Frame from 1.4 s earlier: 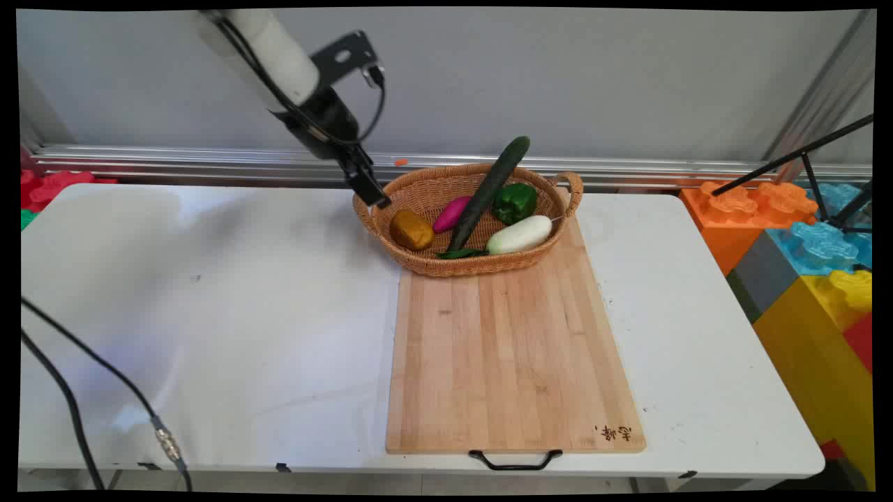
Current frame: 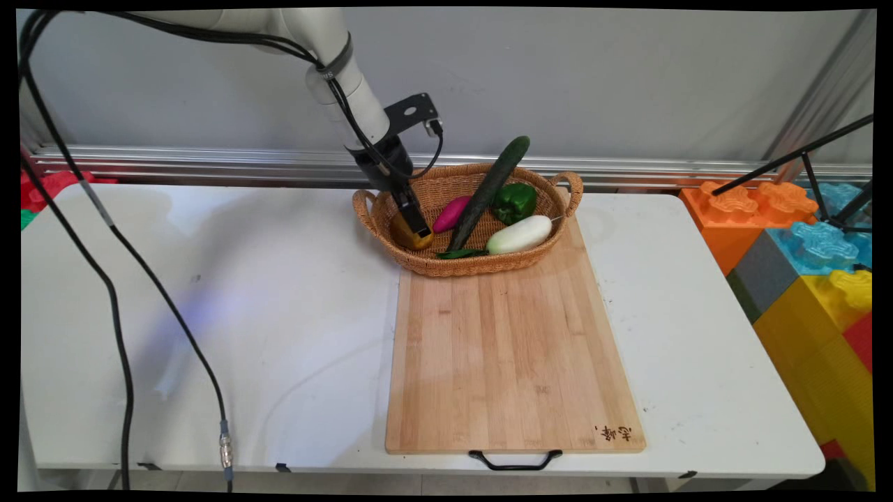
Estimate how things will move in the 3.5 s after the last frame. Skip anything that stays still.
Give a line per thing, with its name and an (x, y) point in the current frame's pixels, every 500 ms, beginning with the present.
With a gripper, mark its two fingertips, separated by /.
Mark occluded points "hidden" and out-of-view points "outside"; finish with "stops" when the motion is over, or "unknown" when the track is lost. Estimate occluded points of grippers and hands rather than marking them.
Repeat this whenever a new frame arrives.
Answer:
yellow-brown potato: (410, 230) (413, 230) (415, 229) (412, 226) (417, 193) (450, 183) (487, 231) (507, 265)
black robot gripper: (423, 237)/(417, 220) (418, 241)/(416, 220) (412, 244)/(415, 220) (406, 242)/(410, 220) (413, 210)/(416, 189) (445, 200)/(450, 180) (490, 251)/(488, 227) (515, 286)/(508, 259)

